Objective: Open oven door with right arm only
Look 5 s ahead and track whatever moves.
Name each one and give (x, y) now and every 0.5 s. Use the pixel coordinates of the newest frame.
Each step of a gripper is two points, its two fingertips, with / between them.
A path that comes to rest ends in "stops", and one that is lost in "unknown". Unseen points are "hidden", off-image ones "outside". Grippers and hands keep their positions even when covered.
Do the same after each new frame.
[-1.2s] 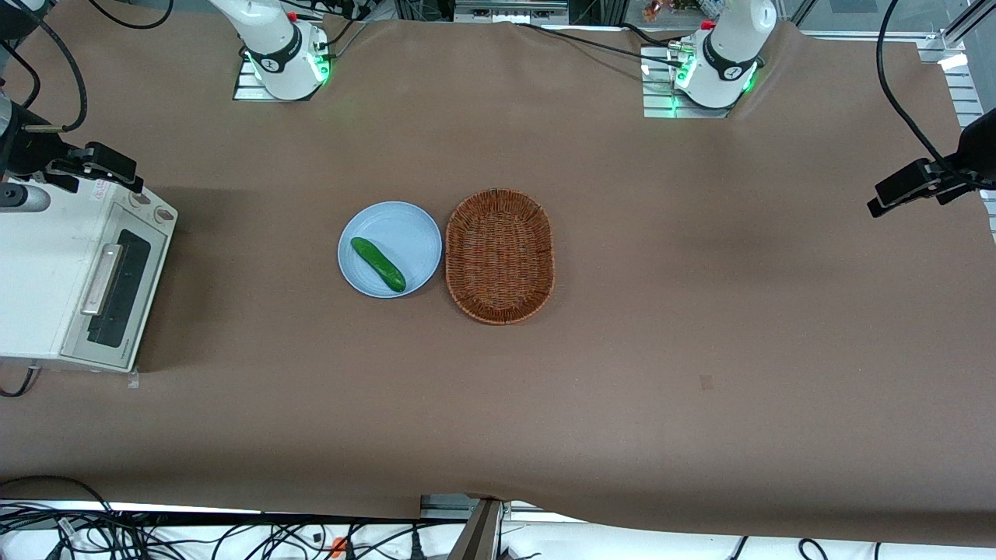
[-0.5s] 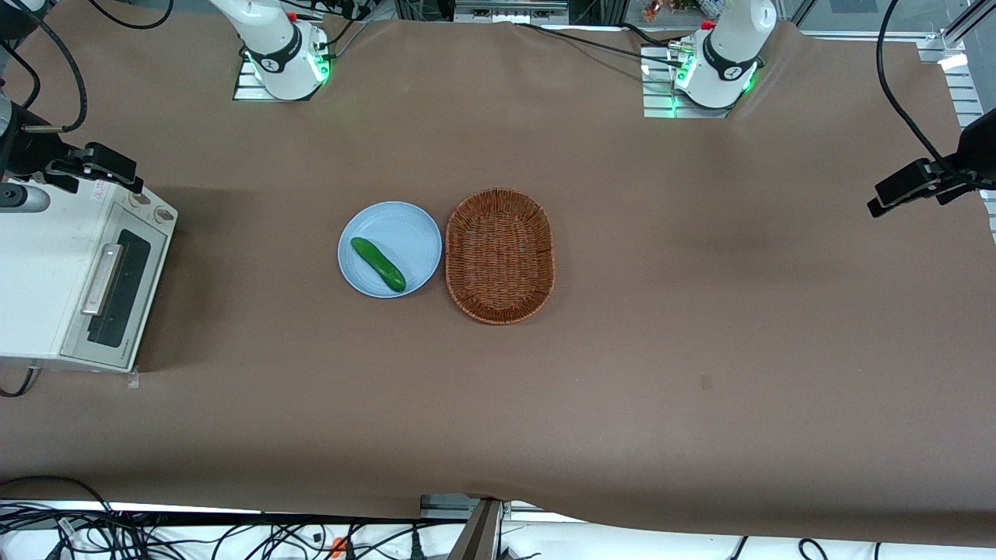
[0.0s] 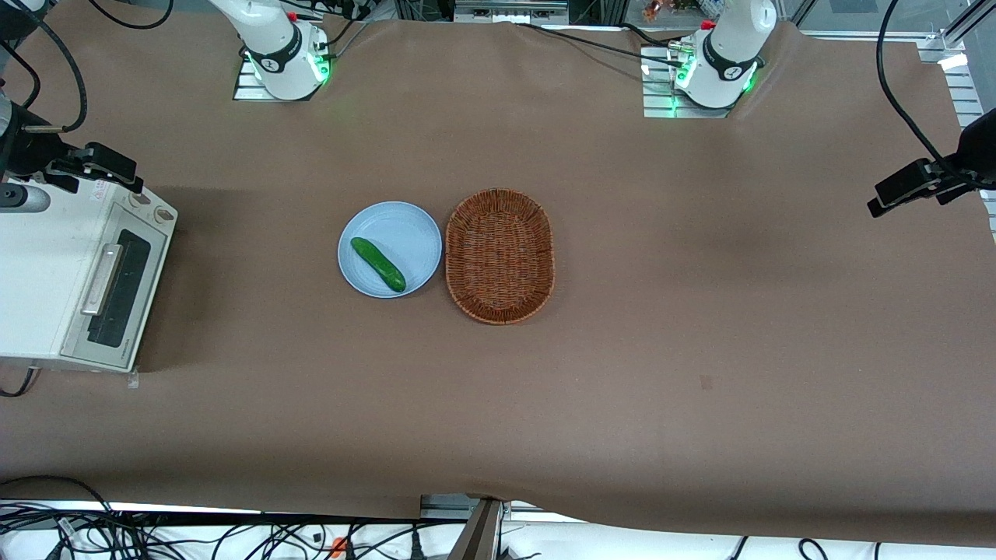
gripper: (80, 187)/(138, 187) (80, 187)/(138, 187) (85, 187)/(141, 187) (110, 189)/(133, 189) (116, 188)/(117, 188) (86, 220)/(86, 221) (108, 262)/(109, 262) (104, 276)/(105, 277) (92, 286)/(93, 286) (96, 287)/(97, 287) (107, 288)/(108, 288)

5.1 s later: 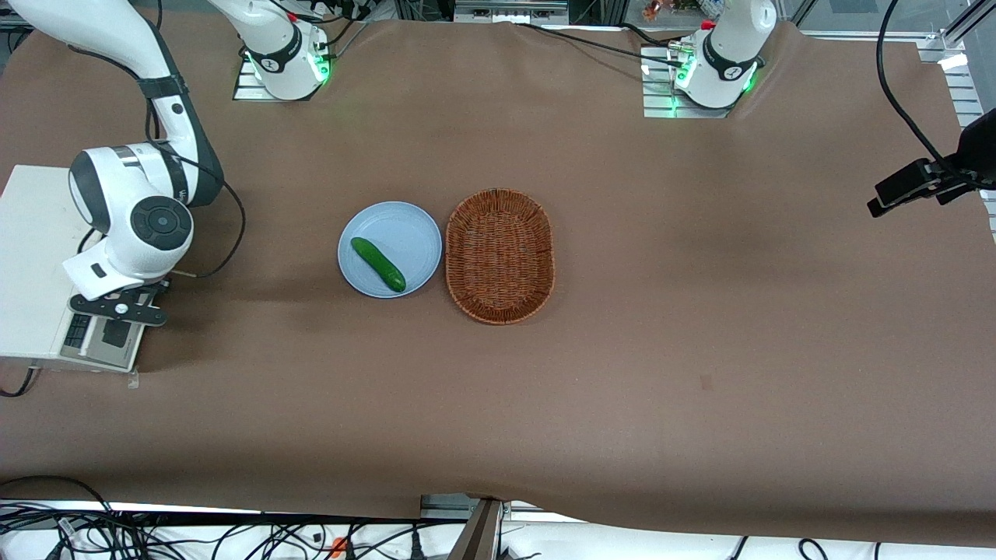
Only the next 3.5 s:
toaster oven door: (128, 286) (153, 290) (173, 298) (183, 304) stops
gripper: (119, 289)/(120, 289) (171, 291)/(171, 291) (210, 304)/(210, 304) (229, 306)/(230, 307) (267, 304)/(268, 304) (240, 283)/(241, 283) (131, 262)/(169, 261) (78, 208)/(139, 207)

